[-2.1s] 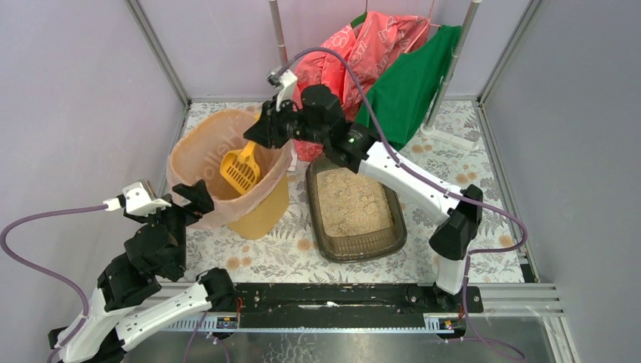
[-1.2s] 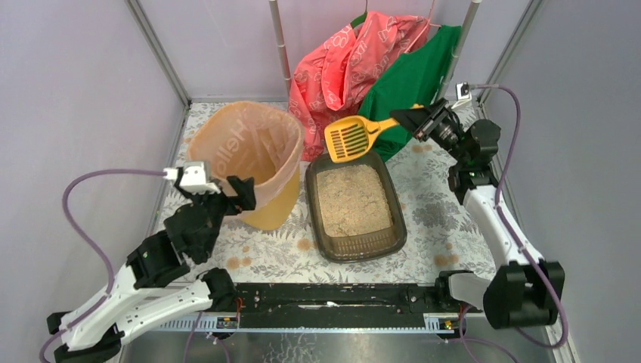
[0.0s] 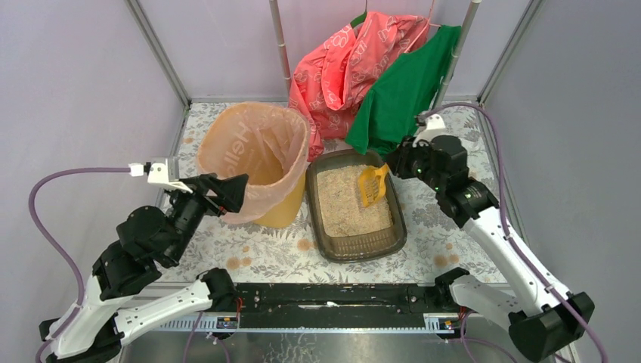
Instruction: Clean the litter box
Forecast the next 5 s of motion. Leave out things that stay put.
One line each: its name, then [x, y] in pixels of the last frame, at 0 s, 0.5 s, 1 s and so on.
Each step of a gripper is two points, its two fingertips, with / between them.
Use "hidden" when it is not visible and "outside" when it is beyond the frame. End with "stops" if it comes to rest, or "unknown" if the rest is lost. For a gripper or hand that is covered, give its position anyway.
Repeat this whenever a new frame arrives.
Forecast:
yellow slotted litter scoop: [375, 185] [383, 191] [372, 199] [366, 202] [365, 200] [356, 207] [355, 209] [365, 205] [369, 200] stops
robot's left gripper: [218, 173]/[248, 174] [238, 176]/[268, 179] [235, 177]/[264, 179] [233, 177]/[262, 179] [236, 178]/[265, 181] [238, 179]/[267, 181] [240, 179]/[269, 181] [240, 179]/[269, 182] [241, 179]/[270, 182] [247, 179]/[276, 182] [247, 179]/[277, 181]
robot's right gripper: [385, 157]/[389, 156] [375, 162]/[380, 161] [369, 173]/[374, 172] [362, 179]/[367, 178] [374, 179]/[378, 179] [366, 190]/[369, 191] [366, 194]/[369, 195] [384, 187]/[386, 189] [395, 182]/[396, 184] [397, 186]/[397, 188] [400, 181]/[401, 183]

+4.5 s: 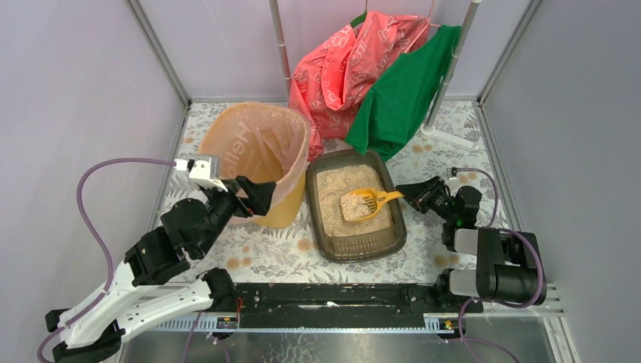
yellow slotted litter scoop: [368, 203] [368, 200] [370, 196] [372, 193] [368, 192] [366, 192] [363, 192] [364, 192] [365, 195] [366, 191] [366, 186]
robot's right gripper: [397, 186]/[397, 188] [401, 180]/[401, 182] [401, 180]/[400, 182] [403, 177]/[403, 179] [399, 177]/[399, 179] [397, 175]/[397, 176] [393, 176]/[393, 177] [393, 177]/[393, 178] [395, 178]/[395, 179] [393, 177]/[393, 179] [390, 174]/[391, 176]

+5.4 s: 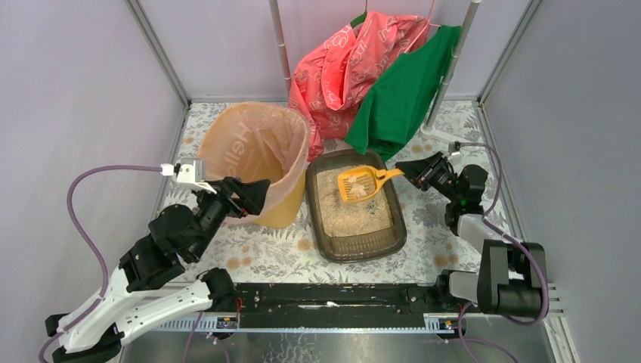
yellow slotted litter scoop: [366, 181] [357, 145] [329, 119] [296, 128] [263, 153] [277, 139] [312, 103] [367, 128] [370, 175] [364, 189] [361, 183]
robot's left gripper: [243, 178]/[270, 180] [236, 179]/[263, 180] [225, 183]/[251, 184] [209, 189]/[234, 189] [204, 192]/[230, 191] [206, 193]/[232, 192] [205, 195]/[231, 193] [213, 193]/[240, 192] [227, 186]/[254, 187] stops
robot's right gripper: [396, 164]/[396, 166] [404, 120]/[404, 122] [370, 84]/[371, 86] [300, 89]/[303, 90] [263, 120]/[267, 118] [280, 107]/[284, 105] [344, 67]/[343, 68] [406, 115]/[406, 116] [401, 154]/[404, 156] [379, 156]/[383, 157] [373, 144]/[378, 144]

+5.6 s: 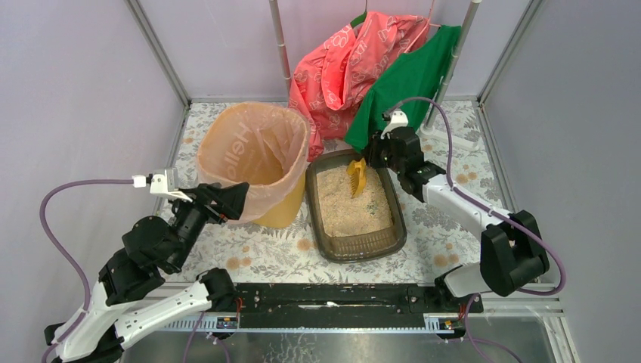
yellow slotted litter scoop: [358, 175] [345, 185] [347, 190] [355, 193] [360, 190] [360, 190] [361, 190] [364, 186] [366, 186] [366, 189] [363, 193]
robot's left gripper: [222, 183]/[249, 182] [221, 183]/[248, 183] [222, 183]/[249, 183] [223, 184]/[250, 183] [226, 184]/[253, 184] [234, 182]/[262, 183] [235, 181]/[263, 182] [239, 180]/[267, 181] [236, 180]/[264, 180] stops
robot's right gripper: [361, 152]/[365, 152] [355, 165]/[358, 166] [359, 171]/[361, 173] [379, 171]/[381, 173] [391, 165]/[392, 167] [388, 170]/[389, 172] [388, 175]/[389, 178] [395, 169]/[395, 171] [394, 171]/[394, 173] [397, 173]/[397, 175] [391, 178]/[391, 180]

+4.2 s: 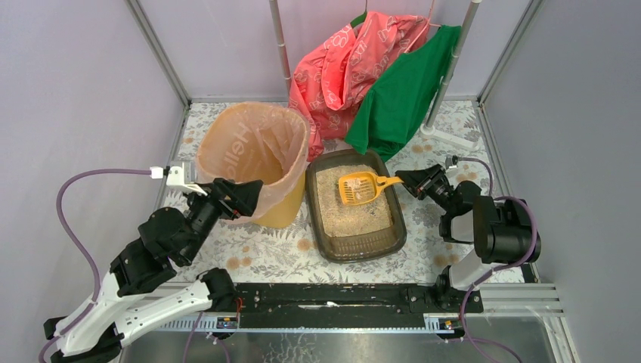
yellow slotted litter scoop: [367, 187] [366, 191] [362, 194] [363, 191] [367, 169] [358, 140] [307, 130] [292, 121] [299, 112] [325, 99] [364, 145]
robot's left gripper: [236, 180]/[263, 180] [235, 181]/[262, 181] [234, 181]/[261, 181] [233, 182]/[259, 182] [220, 185]/[244, 184] [217, 188]/[243, 188] [207, 193]/[232, 192] [197, 198]/[223, 195] [196, 199]/[222, 196] [202, 200]/[229, 197] [212, 192]/[241, 190]
robot's right gripper: [395, 172]/[395, 174] [395, 176]/[395, 178] [391, 178]/[391, 180] [393, 176]/[393, 178] [400, 153]/[400, 154] [399, 111]/[400, 113] [340, 89]/[341, 90] [245, 122]/[249, 120] [282, 110]/[286, 109] [358, 70]/[358, 71] [395, 129]/[395, 131]

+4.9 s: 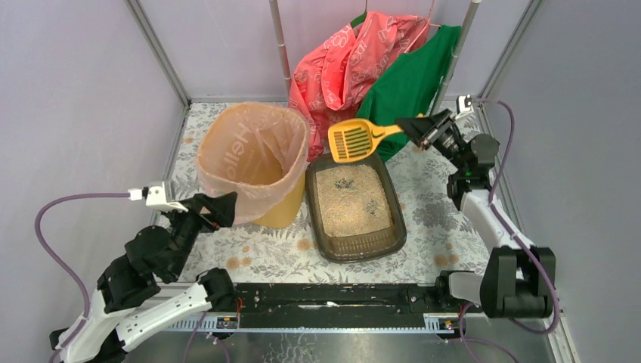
yellow slotted litter scoop: [363, 138] [375, 186] [385, 205] [380, 209] [355, 212] [353, 214] [353, 215] [354, 215] [357, 210] [360, 205] [362, 203]
robot's left gripper: [208, 194]/[237, 192] [214, 184]/[242, 182] [215, 184]/[243, 182] [216, 184]/[243, 182] [217, 184]/[245, 182] [217, 184]/[245, 182] [217, 184]/[244, 182] [217, 184]/[244, 183] [213, 183]/[240, 181] [219, 182]/[248, 181] [224, 180]/[252, 180]
robot's right gripper: [396, 120]/[396, 121] [398, 163]/[400, 164] [391, 179]/[396, 179] [382, 185]/[386, 184] [365, 194]/[368, 195] [357, 199]/[359, 200] [367, 199]/[369, 201] [371, 193]/[372, 195] [384, 180]/[385, 182] [388, 179]/[389, 181] [392, 184]/[392, 186]

